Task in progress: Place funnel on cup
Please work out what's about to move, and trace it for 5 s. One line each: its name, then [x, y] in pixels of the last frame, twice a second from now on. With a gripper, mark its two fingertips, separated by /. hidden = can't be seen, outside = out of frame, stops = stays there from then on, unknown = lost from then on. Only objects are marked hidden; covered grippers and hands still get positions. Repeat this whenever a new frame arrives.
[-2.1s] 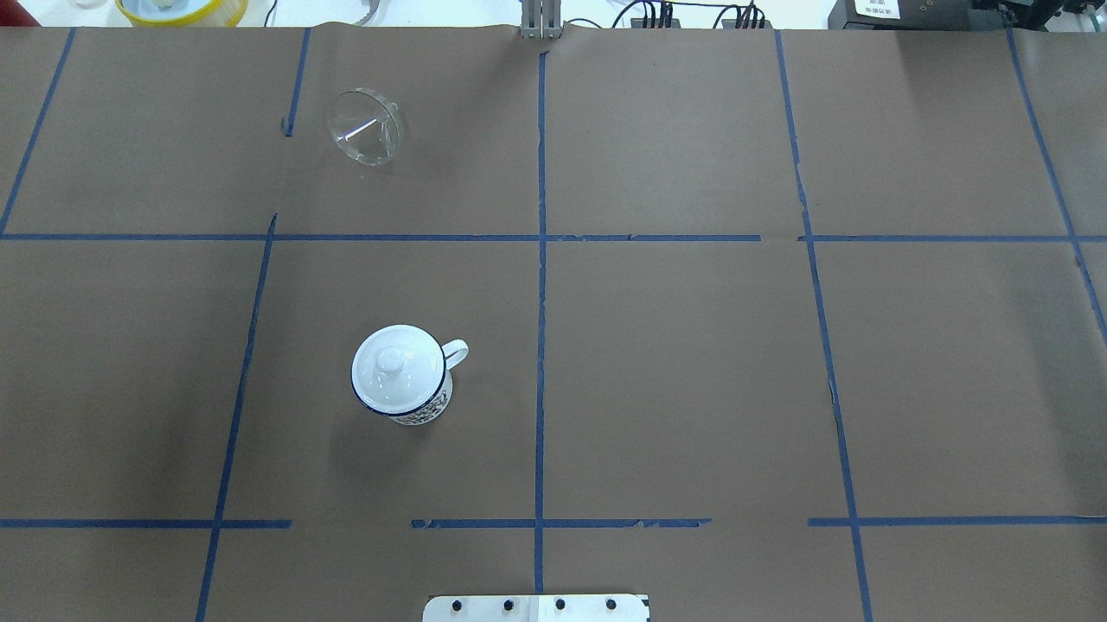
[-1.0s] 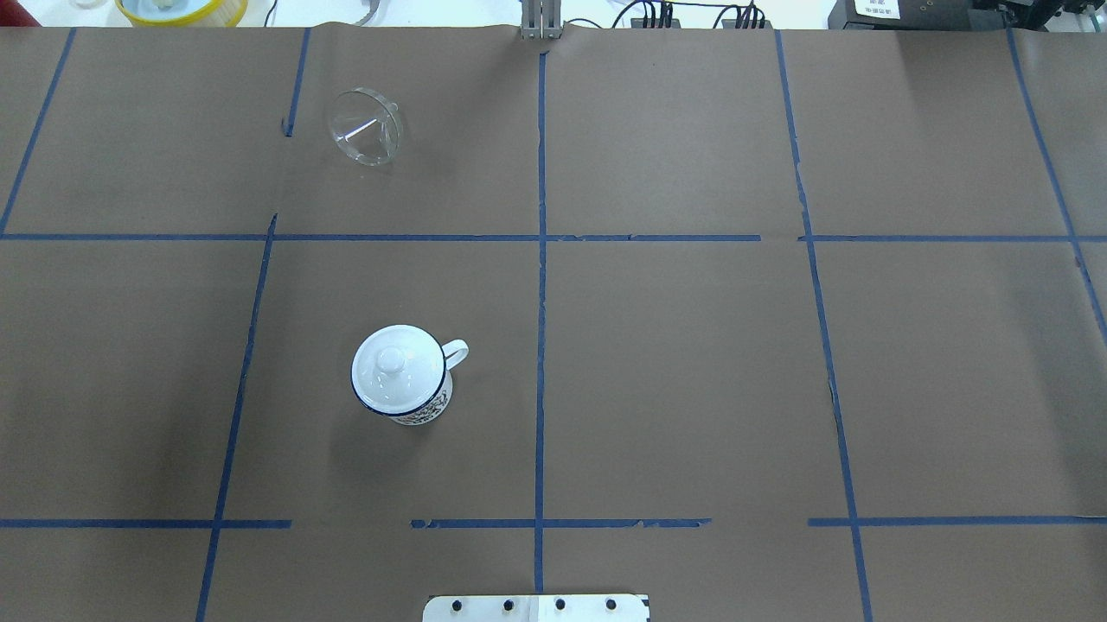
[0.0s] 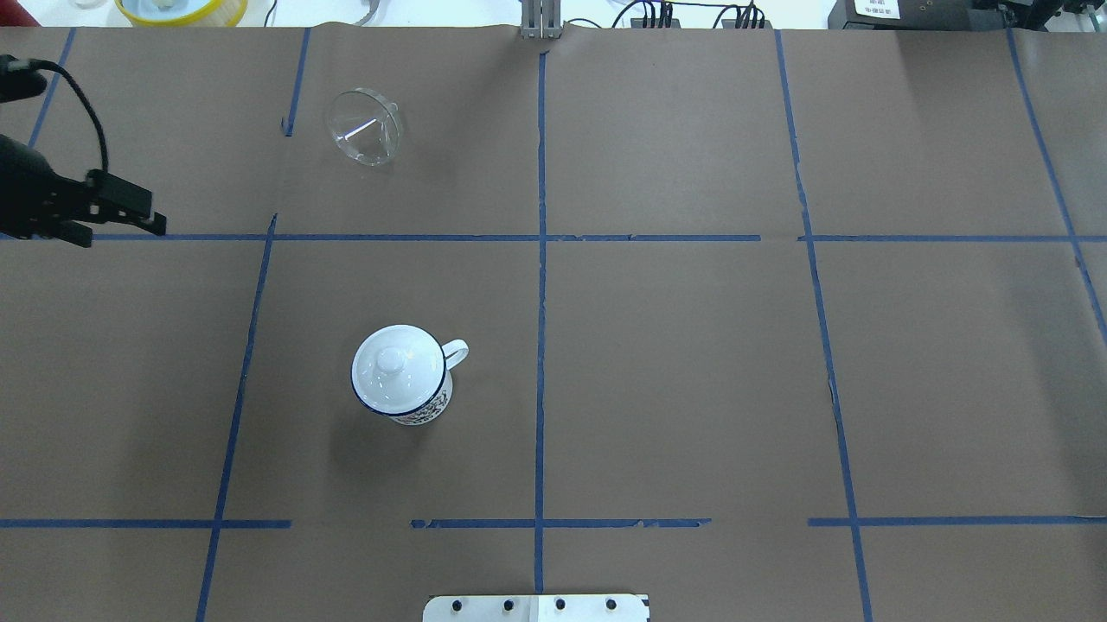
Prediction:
white lid with knob: [398, 368] [398, 368] [398, 368] [398, 368] [398, 368] [398, 368] [398, 368] [398, 368] [369, 353] [325, 325] [315, 331]
robot's left gripper: [94, 238]/[164, 229] [236, 263]/[314, 253] [327, 324]/[404, 314] [349, 352]/[416, 345] [358, 359]/[421, 353] [364, 362]/[421, 357] [370, 367]/[417, 363] [380, 368]/[408, 365] [352, 348]/[383, 345] [302, 323]/[334, 319] [276, 333]/[306, 331]

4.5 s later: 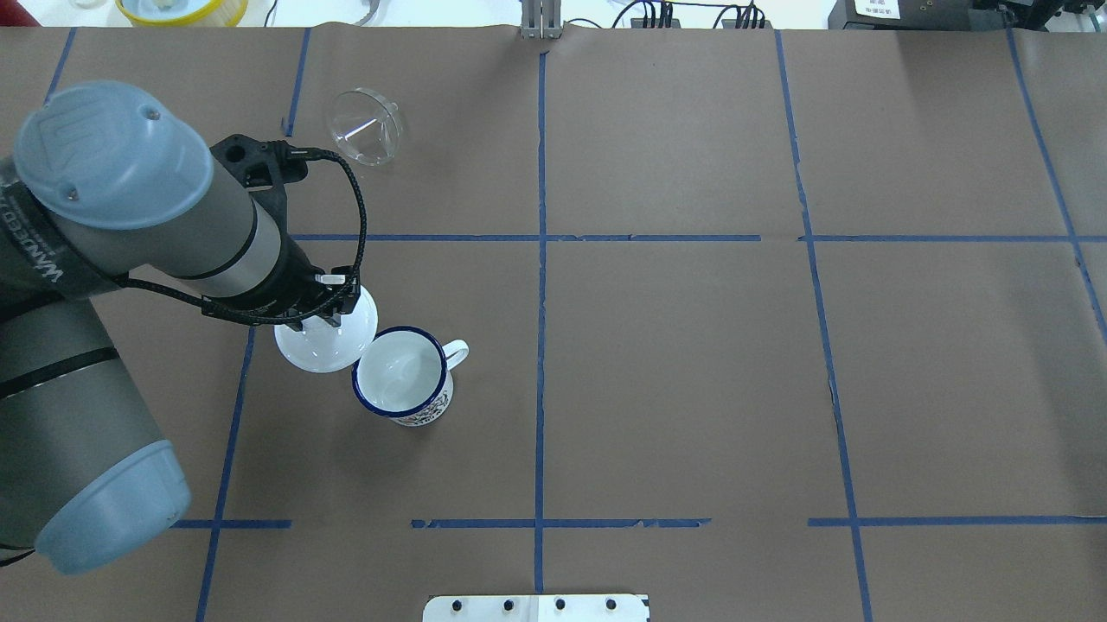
white lid with knob: [325, 325] [315, 331] [305, 337] [296, 343] [287, 349] stops
robot's left gripper: [303, 323]/[335, 319] [276, 332]/[306, 331] [274, 337]/[301, 335] [278, 340]/[304, 338] [268, 346]/[294, 344] [259, 343]/[304, 340] [233, 287]/[296, 278] [206, 218]/[267, 192] [250, 164]/[285, 107] [297, 145]/[317, 82] [325, 152]/[336, 89]

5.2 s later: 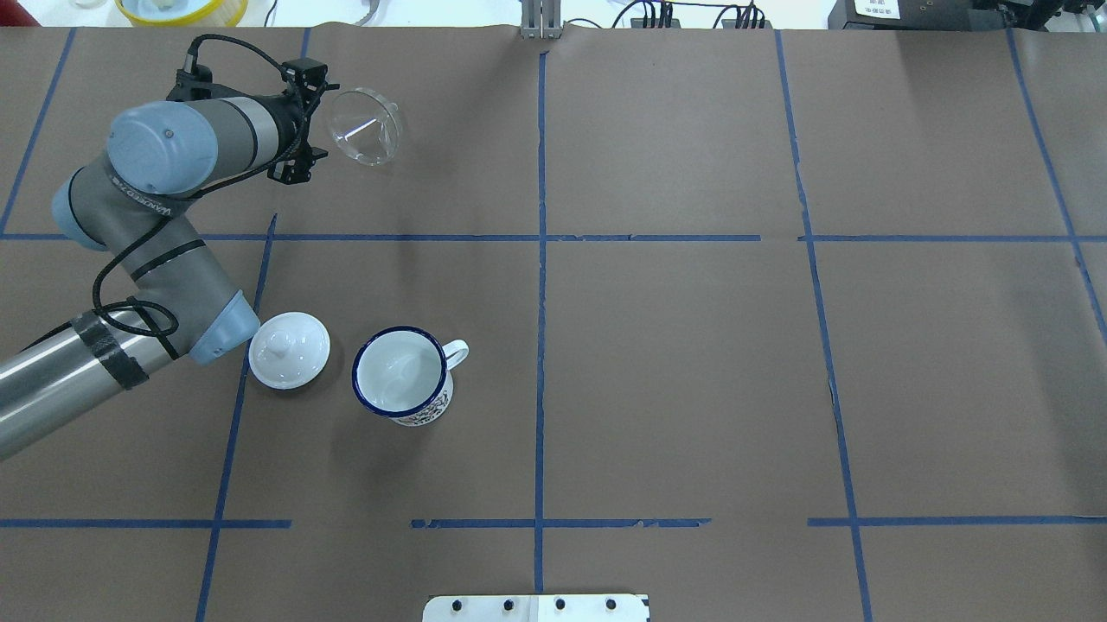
clear glass funnel: [367, 126] [367, 126] [367, 126] [367, 126] [367, 127] [373, 111] [388, 86] [374, 158] [374, 248] [382, 336] [385, 370]
robot's left gripper: [323, 150]/[334, 89] [336, 137]/[347, 77] [350, 123]/[359, 69] [350, 118]/[358, 76] [352, 110]/[357, 84] [364, 85]/[364, 82] [387, 44]/[388, 41] [389, 106]/[391, 103] [402, 228]/[404, 226] [415, 292]/[417, 290] [420, 337]/[422, 336]

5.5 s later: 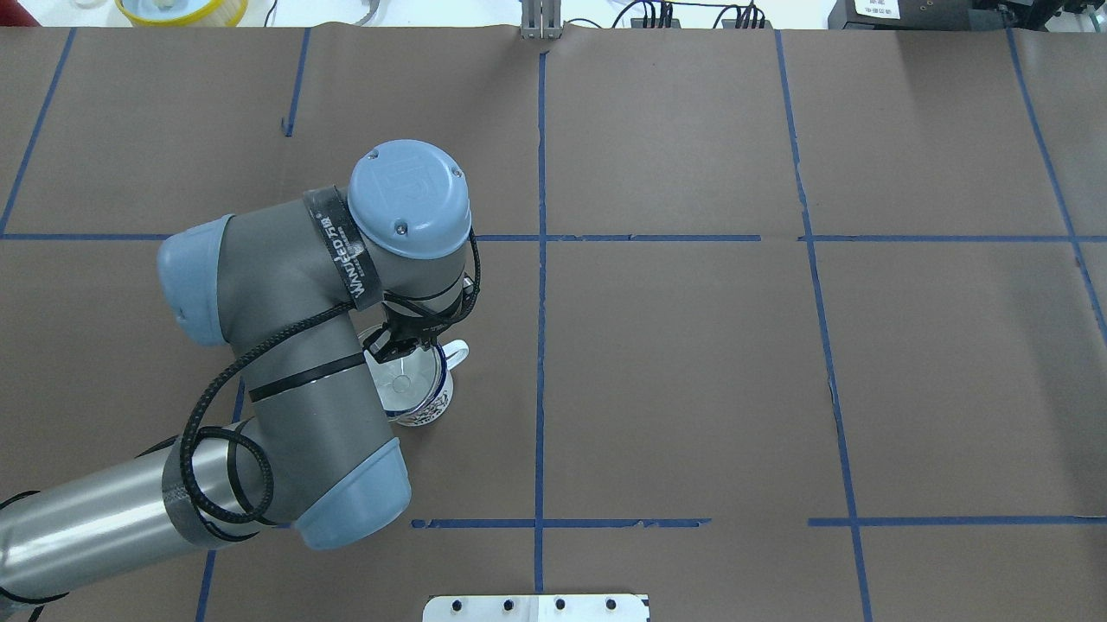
robot's left gripper: [424, 343]/[426, 342] [427, 348]/[430, 347] [430, 348]/[433, 346] [426, 349]/[435, 343] [406, 355]/[454, 328] [362, 300]/[420, 284] [207, 179]/[271, 178] outside/[51, 121] outside outside outside

